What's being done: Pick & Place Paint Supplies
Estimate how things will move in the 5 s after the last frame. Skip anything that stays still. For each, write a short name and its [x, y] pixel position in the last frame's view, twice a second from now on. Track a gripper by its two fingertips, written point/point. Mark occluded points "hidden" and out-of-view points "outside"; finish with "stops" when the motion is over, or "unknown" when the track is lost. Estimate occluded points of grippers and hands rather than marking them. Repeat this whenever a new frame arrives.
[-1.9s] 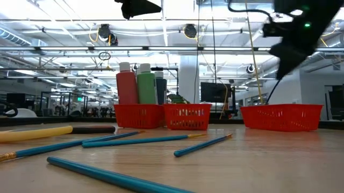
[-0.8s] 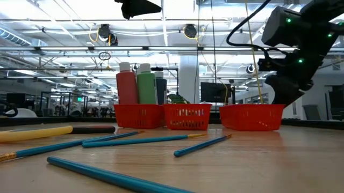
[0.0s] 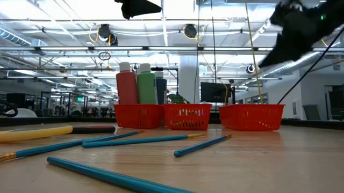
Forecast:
red and black scissors: [81, 130] [81, 130] [81, 130] [81, 130] [81, 130] [88, 114] [106, 74] [124, 34] [145, 34] [168, 60] [191, 86]
robot's left gripper: [162, 9]/outside [164, 4]/outside [122, 65]/[126, 50] [90, 119]/[98, 119] [93, 130]/[97, 134] [90, 133]/[91, 135] [90, 133]/[90, 133] [121, 80]/[121, 79] [181, 6]/[182, 5] [198, 50]/[198, 50] [186, 71]/[187, 71]
robot's right gripper: [261, 67]/[261, 67] [245, 27]/[245, 27] [247, 30]/[247, 30] [247, 33]/[247, 33] stops

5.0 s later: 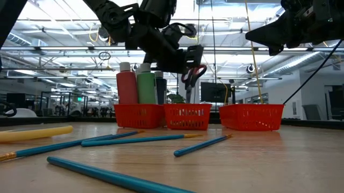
red and black scissors: [191, 86] [186, 106] [185, 111] stops
yellow scissors: [27, 134] [27, 134] [27, 134] [27, 134] [27, 134] [25, 134] [79, 97] [134, 60] [180, 39] [191, 77] [198, 90]
robot's left gripper: [186, 71]/[187, 71] [183, 74]/[188, 74] [171, 22]/[181, 21] [99, 53]/[100, 38] [58, 131]/[57, 128] [49, 146]/[54, 145] [54, 122]/[55, 121] outside [193, 10]/[194, 9] [202, 56]/[203, 55] [199, 64]/[204, 59]

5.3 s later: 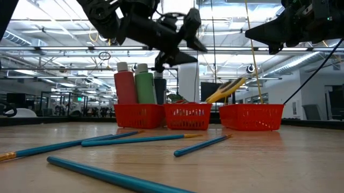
red plastic basket: [187, 116] [187, 116] [187, 116] [187, 116] [187, 116] [183, 116] [181, 116] stops
red and black scissors: [185, 111] [185, 111] [185, 111] [185, 111] [185, 111] [181, 110] [178, 110] stops
yellow scissors: [216, 96] [218, 95] [218, 95] [218, 95] [215, 93] [205, 81] [206, 69] [208, 79] [207, 98] [207, 103] [207, 103]
robot's left gripper: [199, 60]/[207, 51] [209, 28]/[217, 14] [209, 56]/[218, 45] stops
robot's right gripper: [244, 32]/[244, 32] [245, 37]/[245, 38] [250, 46]/[246, 53] [246, 65]/[247, 78] [236, 70]/[238, 80] [231, 60]/[231, 62] [224, 46]/[224, 47] [220, 52]/[220, 53] [213, 63]/[214, 69] [204, 70]/[207, 79] [193, 96]/[197, 105]

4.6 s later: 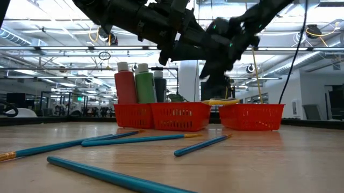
red plastic basket: [180, 116] [180, 116] [180, 116] [180, 116] [180, 116] [184, 116] [189, 114] [194, 113] [197, 116] [194, 116] [188, 116]
red and black scissors: [177, 110] [177, 110] [175, 106] [172, 107] [172, 107] [174, 107] [174, 102] [170, 93] [186, 83] [203, 78] [189, 82]
yellow scissors: [207, 103] [207, 103] [207, 103] [207, 103] [208, 103] [213, 103] [222, 105] [230, 106] stops
robot's left gripper: [209, 57]/[217, 46] [208, 58]/[217, 47] [208, 58]/[217, 48] [208, 58]/[217, 48] [209, 53]/[217, 41] [208, 30]/[215, 16] stops
robot's right gripper: [201, 75]/[204, 86] [194, 97]/[197, 107] [192, 98]/[194, 103] [190, 99]/[190, 99] [184, 102]/[184, 103] [186, 107]/[187, 107] [186, 107]/[186, 107] [185, 101]/[185, 101] [197, 85]/[197, 85] [203, 75]/[203, 75] [191, 72]/[190, 71]

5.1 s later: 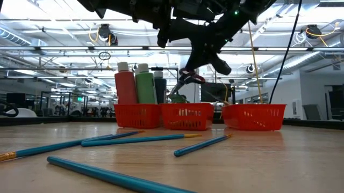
red plastic basket: [254, 117] [254, 117] [254, 117] [254, 117] [254, 117] [254, 117] [254, 117] [254, 117] [255, 117] [258, 117] [261, 117]
red plastic basket: [187, 116] [187, 116] [193, 116] [197, 116] stops
red and black scissors: [186, 83] [188, 91] [186, 94] [187, 95] [187, 95] [184, 102] [182, 106] stops
yellow scissors: [231, 106] [231, 106] [231, 106] [231, 106] [231, 106] [231, 106] [231, 106] [231, 106] [236, 108] [241, 102] [234, 80]
robot's left gripper: [208, 32]/[215, 18] [208, 32]/[215, 18] [207, 33]/[214, 20] [207, 33]/[214, 20] [207, 33]/[214, 20] [207, 33]/[214, 20] [207, 33]/[214, 20] [207, 34]/[214, 21] [205, 36]/[213, 24] stops
robot's right gripper: [190, 69]/[190, 69] [191, 78]/[191, 78] [188, 84]/[188, 83] [186, 80]/[186, 80] [187, 80]/[186, 79] [186, 83]/[183, 79] [194, 62]/[192, 56] [231, 89]/[226, 86] [224, 103]/[219, 100] [221, 99]/[220, 98] [214, 69]/[214, 69]

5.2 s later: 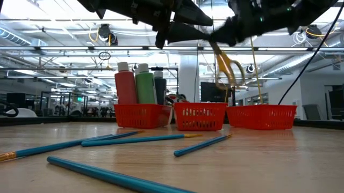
yellow scissors: [224, 62] [210, 76] [199, 87] [198, 94] [195, 111] stops
blue paintbrush: [140, 140] [140, 140] [140, 140] [140, 140] [140, 140] [140, 140] [140, 140] [140, 140] [140, 140] [134, 141] [131, 141]
robot's left gripper: [205, 36]/[213, 24] [206, 35]/[213, 23] [205, 36]/[213, 23] [205, 36]/[213, 24] [205, 37]/[213, 25] [205, 37]/[213, 25] [204, 39]/[212, 27] [185, 57]/[190, 43] [178, 84]/[187, 75] [184, 130]/[195, 130] [176, 140]/[187, 141]
robot's right gripper: [205, 43]/[205, 43] [183, 45]/[183, 45] [179, 64]/[179, 64] [179, 62]/[179, 65] [194, 58]/[197, 60] [265, 88]/[268, 87] [277, 109]/[277, 109] [272, 101]/[272, 101] [255, 71]/[255, 71] [244, 50]/[244, 50] [245, 49]/[245, 49]

